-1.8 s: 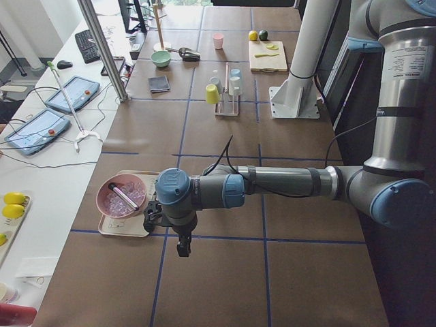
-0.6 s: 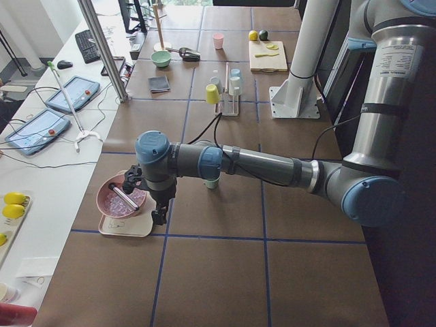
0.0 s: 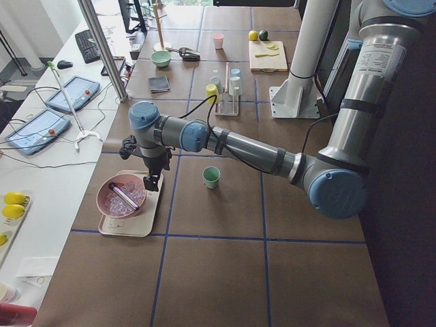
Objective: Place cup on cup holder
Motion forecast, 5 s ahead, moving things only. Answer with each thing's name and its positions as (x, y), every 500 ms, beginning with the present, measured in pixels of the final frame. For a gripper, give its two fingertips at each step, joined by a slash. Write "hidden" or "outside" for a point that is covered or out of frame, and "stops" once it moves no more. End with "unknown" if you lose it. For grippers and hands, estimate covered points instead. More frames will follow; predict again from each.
robot's left gripper: (157, 190)/(167, 171) (164, 175)/(176, 159) (172, 166)/(184, 154) (179, 160)/(191, 149) (190, 165)/(202, 154) (188, 169)/(201, 157) (186, 174)/(198, 162) (191, 179)/(201, 166) (197, 182)/(206, 169) (202, 187)/(210, 173) (206, 190)/(214, 176)
robot's right gripper: (219, 7)/(219, 2) (216, 8)/(217, 3) (207, 15)/(208, 10) (203, 21)/(205, 15) (204, 30)/(206, 24) (208, 40)/(209, 34) (211, 41)/(212, 35) (213, 42)/(213, 36) (214, 43)/(214, 37) (216, 44)/(216, 39) (220, 47)/(219, 41)

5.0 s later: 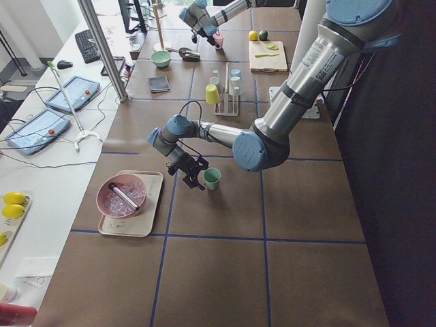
green cup: (212, 178) (212, 179) (212, 179) (213, 174) (208, 156) (199, 129) (196, 111) hidden hidden hidden hidden
pink cup: (219, 41) (219, 41) (220, 41) (215, 35) (208, 28) (201, 22) (194, 22) (190, 23) (186, 25) (187, 29) (193, 38)
robot's left gripper: (206, 190)/(213, 176) (210, 192)/(217, 178) (213, 192)/(219, 178) (218, 187)/(221, 176) (210, 168)/(214, 157) (195, 139)/(203, 130) (191, 118)/(201, 111) (193, 101)/(203, 94) (197, 90)/(209, 83) (197, 75)/(209, 71) (212, 69)/(225, 67)
robot's right gripper: (220, 47)/(219, 41) (222, 48)/(221, 42) (223, 47)/(222, 43) (219, 44)/(218, 39) (209, 30)/(207, 26) (202, 25)/(200, 22) (195, 29)/(190, 26) (193, 30)/(187, 29) (187, 30)/(180, 29) (189, 34)/(180, 32) (195, 44)/(186, 42)

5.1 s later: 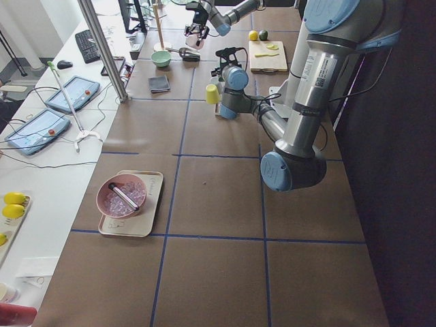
pink cup: (195, 40) (198, 46) (207, 56) (214, 64) (216, 65) (216, 69) (214, 74) stops
robot's left gripper: (216, 69)/(229, 66) (230, 67)/(243, 64) (227, 72)/(239, 69) (226, 73)/(238, 70) (228, 75)/(239, 71) (227, 77)/(239, 74) (227, 79)/(238, 75) (227, 81)/(240, 76) (227, 81)/(243, 76) (227, 69)/(243, 64) (214, 55)/(230, 50)
robot's right gripper: (196, 46)/(187, 45) (199, 50)/(189, 48) (210, 63)/(199, 59) (218, 71)/(207, 66) (220, 71)/(209, 67) (222, 70)/(208, 65) (219, 67)/(204, 61) (207, 58)/(192, 52) (203, 58)/(190, 52) (200, 52)/(188, 46) (199, 44)/(190, 37)

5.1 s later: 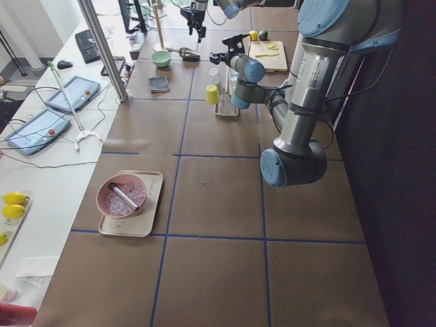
robot's left gripper: (211, 54)/(228, 49) (200, 61)/(215, 56) (193, 84)/(207, 77) (184, 128)/(196, 116) (181, 181)/(189, 163) (185, 210)/(189, 188) (189, 234)/(190, 209) (198, 246)/(199, 220) (197, 251)/(202, 225) stops
robot's right gripper: (199, 43)/(191, 36) (202, 39)/(196, 32) (206, 24)/(203, 17) (215, 12)/(214, 5) (220, 2)/outside stops

